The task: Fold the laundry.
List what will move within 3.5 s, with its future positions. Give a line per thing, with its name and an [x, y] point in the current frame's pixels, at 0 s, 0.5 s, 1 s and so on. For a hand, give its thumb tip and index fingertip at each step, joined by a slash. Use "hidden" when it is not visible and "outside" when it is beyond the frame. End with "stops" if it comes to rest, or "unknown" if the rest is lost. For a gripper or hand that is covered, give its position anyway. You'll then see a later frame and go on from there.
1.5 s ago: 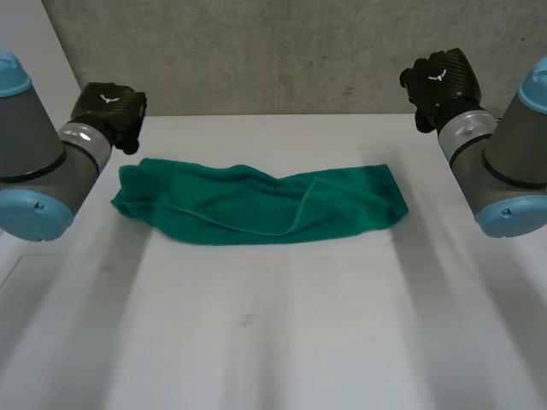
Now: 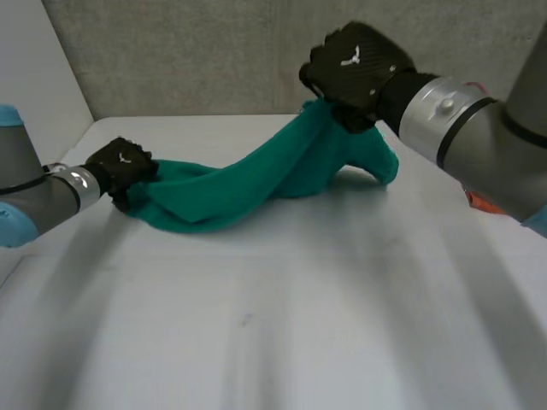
green towel: [268, 173] [270, 88] [274, 42] [288, 151] [293, 194] [289, 192] [284, 218] [279, 254]
left black-gloved robot hand: [127, 207]/[149, 181] [103, 103]/[116, 83] [89, 40]/[95, 25] [113, 141]/[119, 126] [121, 178]/[128, 165] [121, 174]/[127, 161] [101, 234]/[112, 219] [76, 317]/[92, 298]
right black-gloved robot hand: [338, 116]/[318, 94] [380, 73]/[368, 52] [413, 60]/[406, 38] [410, 166]/[391, 134] [426, 232]/[401, 199] [417, 241]/[408, 218] [441, 275]/[431, 257] [478, 316]/[458, 299]

